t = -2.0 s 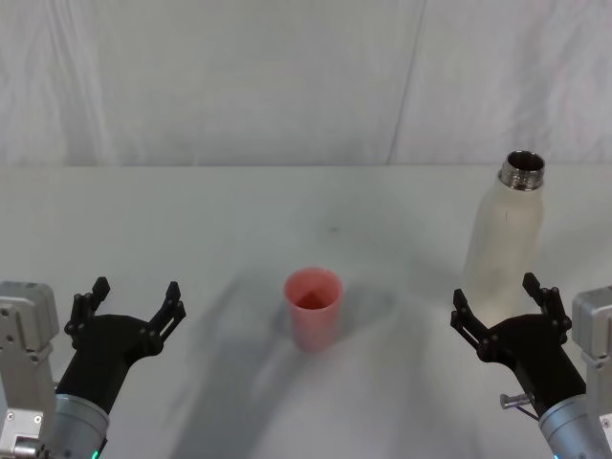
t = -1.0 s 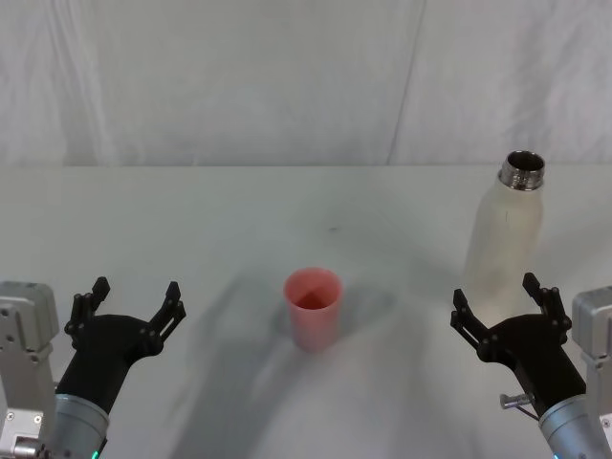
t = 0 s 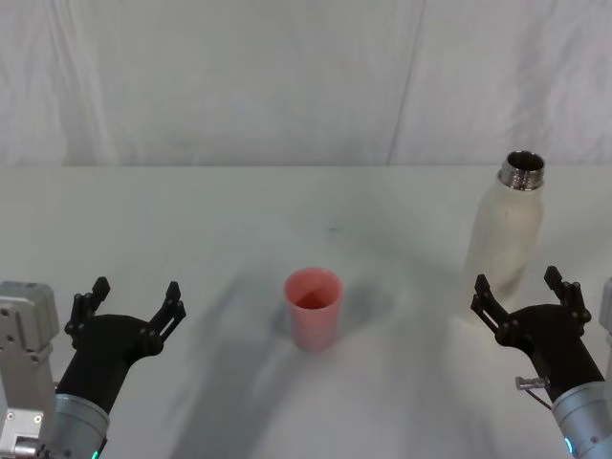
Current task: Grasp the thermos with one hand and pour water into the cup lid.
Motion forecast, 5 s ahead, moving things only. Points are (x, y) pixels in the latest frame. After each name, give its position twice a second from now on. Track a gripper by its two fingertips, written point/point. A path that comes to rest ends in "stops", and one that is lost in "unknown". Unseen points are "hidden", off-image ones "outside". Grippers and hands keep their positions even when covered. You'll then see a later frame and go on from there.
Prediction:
cream thermos bottle: (504, 240) (504, 240) (504, 240) (502, 239) (501, 238) (500, 237) (500, 237) (502, 236) (510, 228) (510, 209) (496, 195)
robot's right gripper: (481, 277)/(546, 272) (475, 272)/(538, 265) (477, 261)/(538, 254) (477, 248)/(538, 241) (470, 243)/(530, 236) (466, 236)/(525, 229) (464, 231)/(522, 224) (466, 232)/(521, 225) (475, 226)/(535, 207) (473, 214)/(534, 190) (461, 203)/(520, 174)

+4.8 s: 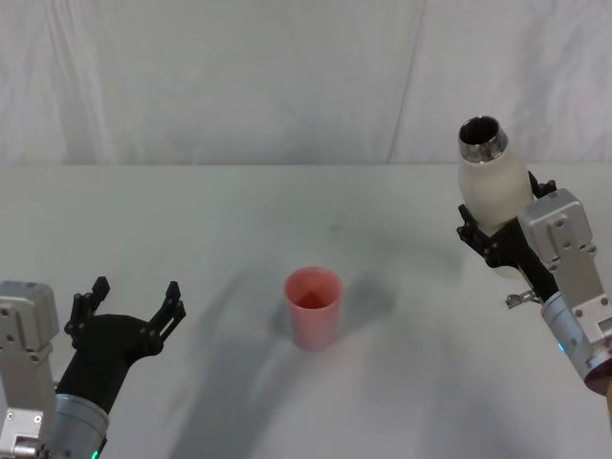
cream thermos bottle: (499, 198) (492, 190) (485, 178) (471, 173) (455, 176) (440, 185) (426, 199) (418, 211) (412, 223) (407, 231) (408, 235)
robot's right gripper: (463, 206)/(522, 178) (458, 199)/(515, 167) (453, 186)/(508, 150) (435, 186)/(485, 144) (420, 197)/(465, 152) (411, 205)/(449, 157) (398, 220)/(430, 170) (389, 232)/(415, 180) (389, 243)/(409, 191) (386, 253)/(403, 201) (387, 258)/(401, 207)

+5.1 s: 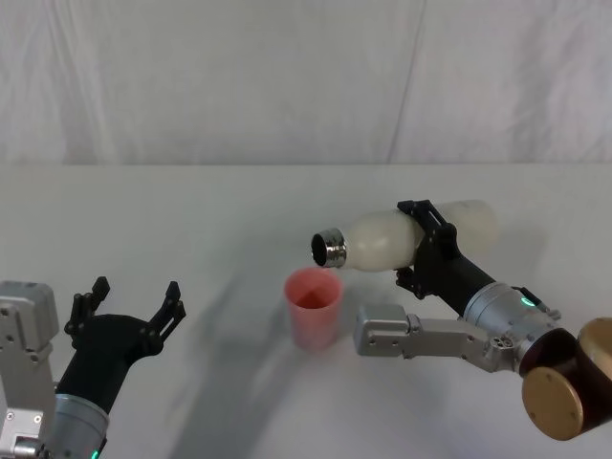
cream thermos bottle: (408, 236) (410, 235) (411, 230) (412, 227) (412, 225) (413, 224) (415, 224) (416, 224) (416, 224) (418, 222) (419, 219)
robot's right gripper: (388, 258)/(401, 207) (391, 257)/(402, 207) (392, 254)/(401, 203) (393, 250)/(401, 199) (394, 250)/(401, 199) (395, 248)/(402, 198) (397, 248)/(403, 198) (397, 249)/(403, 199) (398, 249)/(404, 199) (399, 248)/(405, 198) (395, 242)/(410, 190)

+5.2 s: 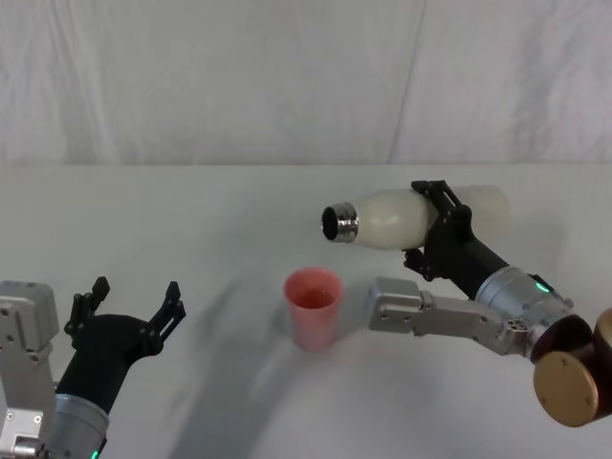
cream thermos bottle: (420, 217) (443, 209) (472, 203) (503, 206) (531, 209) (531, 226) (529, 232) stops
robot's right gripper: (396, 239)/(414, 187) (411, 228)/(445, 178) (439, 218)/(487, 178) (467, 209)/(525, 184) (492, 208)/(551, 194) (498, 219)/(555, 212) (495, 226)/(552, 219) (492, 228)/(548, 221) stops

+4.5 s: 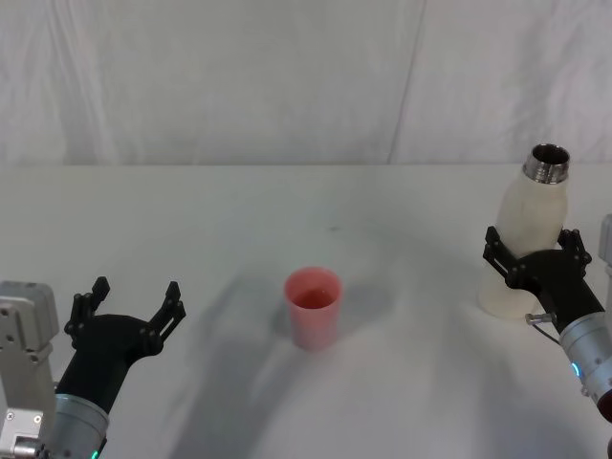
robot's right gripper: (492, 229)/(548, 221) (490, 229)/(550, 221) (490, 229)/(549, 221) (492, 231)/(552, 224) (493, 235)/(553, 227) (496, 240)/(556, 232) (503, 246)/(564, 236) (510, 255)/(572, 246) (490, 278)/(552, 267) (461, 298)/(520, 284) (447, 308)/(505, 292)

